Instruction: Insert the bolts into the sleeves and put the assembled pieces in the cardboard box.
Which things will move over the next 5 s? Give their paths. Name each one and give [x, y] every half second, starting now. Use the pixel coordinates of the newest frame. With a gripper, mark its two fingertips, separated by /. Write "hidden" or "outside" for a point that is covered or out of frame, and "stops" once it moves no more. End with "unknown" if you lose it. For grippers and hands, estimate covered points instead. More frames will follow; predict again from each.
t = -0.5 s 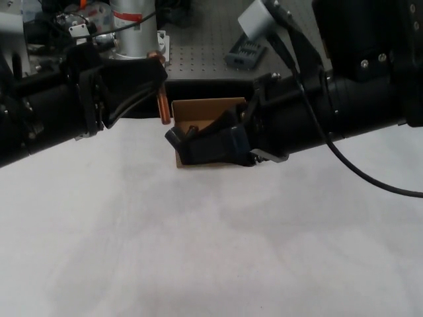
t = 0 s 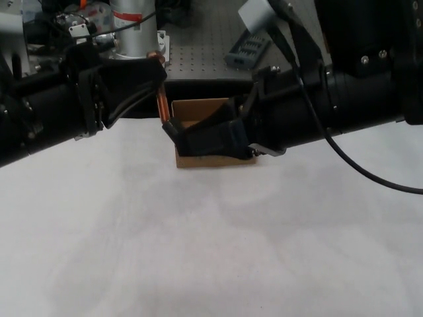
copper bolt: [161, 89] [163, 89] [165, 90] [172, 88] [172, 87] [180, 91] [193, 93] [204, 93] [223, 90] [222, 86] [213, 97]
black sleeve: [178, 136] [180, 135] [181, 134] [190, 127] [192, 124] [192, 109] [195, 93] [198, 81] [217, 79] [219, 78] [210, 91]
left gripper: [163, 68]/[159, 79] [165, 69]/[162, 79] [167, 70]/[164, 80] [170, 70]/[166, 81] [170, 69]/[166, 80] [176, 76]/[171, 87] [184, 73]/[179, 87] [188, 62]/[182, 78] [144, 65]/[139, 79] [89, 138]/[86, 146] [68, 179]/[66, 185]
right gripper: [180, 145]/[185, 134] [180, 144]/[186, 133] [181, 143]/[186, 132] [190, 137]/[195, 126] [193, 134]/[197, 123] [192, 121]/[197, 110] [194, 106]/[199, 96] [195, 94]/[201, 85] [216, 90]/[222, 82] [216, 82]/[222, 75] [207, 90]/[213, 82]

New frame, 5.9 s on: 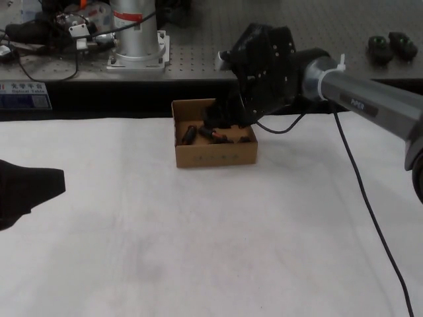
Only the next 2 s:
left gripper: [64, 180]/[62, 186] [67, 186]/[64, 191] [65, 243]/[62, 248] outside outside
right gripper: [207, 124]/[213, 112] [248, 109]/[238, 84] [310, 41]/[303, 27] outside outside

